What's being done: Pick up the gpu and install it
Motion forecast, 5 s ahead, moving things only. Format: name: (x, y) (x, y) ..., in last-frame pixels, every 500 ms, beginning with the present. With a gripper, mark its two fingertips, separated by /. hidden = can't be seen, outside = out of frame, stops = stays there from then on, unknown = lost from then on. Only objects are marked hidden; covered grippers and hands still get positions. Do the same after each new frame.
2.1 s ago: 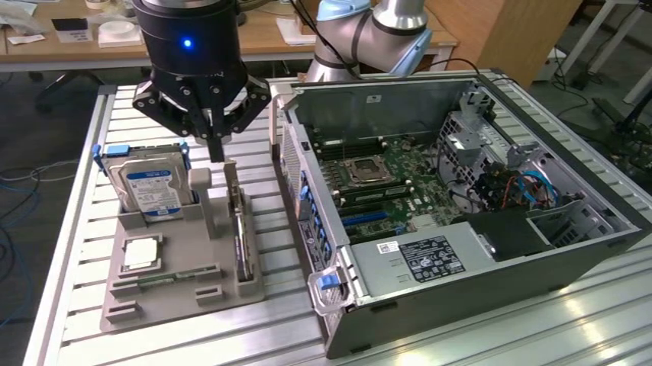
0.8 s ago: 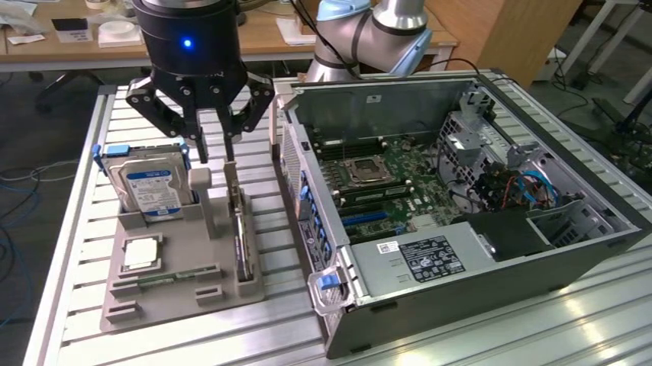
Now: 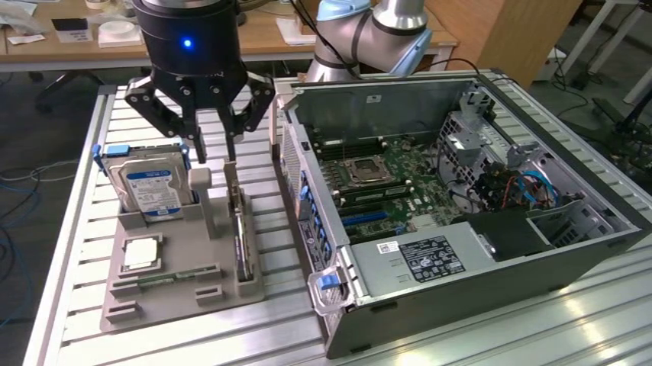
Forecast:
gripper: (229, 157)/(206, 158) (233, 156)/(202, 158) (232, 156)/(202, 158) (233, 159)/(203, 162) (233, 161)/(203, 163) (233, 162)/(204, 164) (234, 165)/(204, 167) stops

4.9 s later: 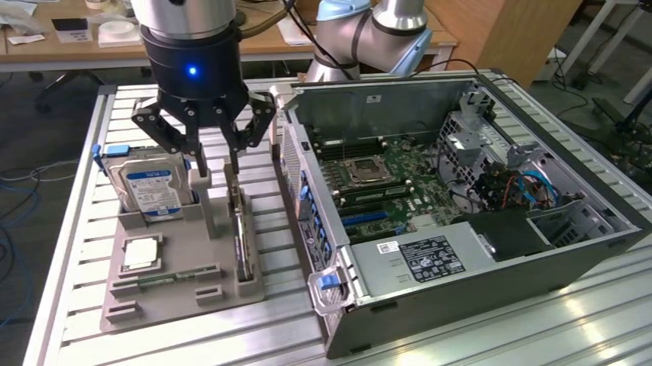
gripper: (234, 169)/(205, 172) (234, 170)/(205, 172) (234, 171)/(206, 173) (235, 173)/(206, 175) (235, 173)/(206, 175) (236, 180)/(208, 182) (236, 181)/(208, 184) (236, 182)/(208, 184) (236, 184)/(208, 186) stops

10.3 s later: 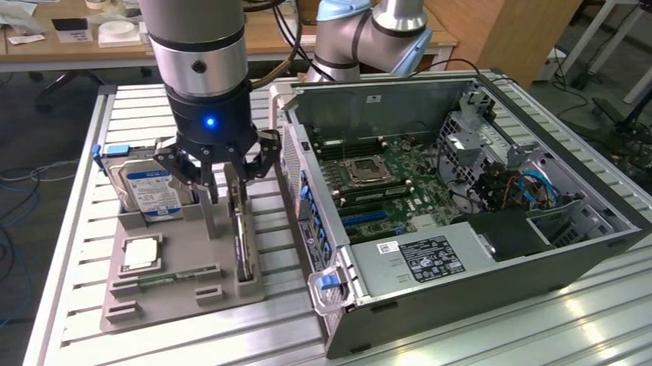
gripper: (243, 196)/(217, 199) (243, 200)/(217, 202) (244, 201)/(218, 204) (246, 201)/(220, 204) (248, 201)/(222, 204) (248, 202)/(222, 204) (248, 204)/(223, 207) (248, 207)/(223, 209) (249, 210)/(224, 213) (250, 214)/(224, 217) (250, 218)/(225, 221)

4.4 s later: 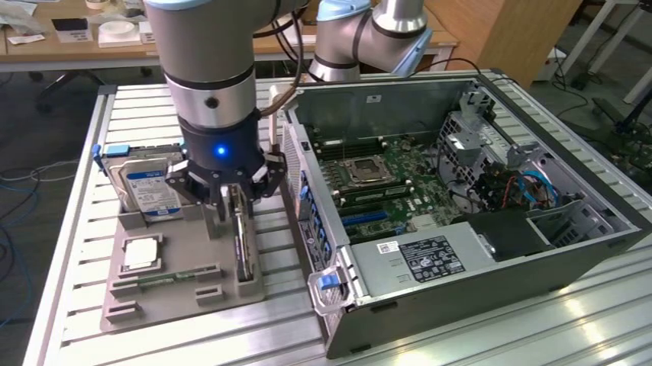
gripper: (249, 213)/(224, 216) (250, 217)/(225, 220) (250, 220)/(225, 223) (250, 222)/(226, 224) (251, 225)/(226, 227) stops

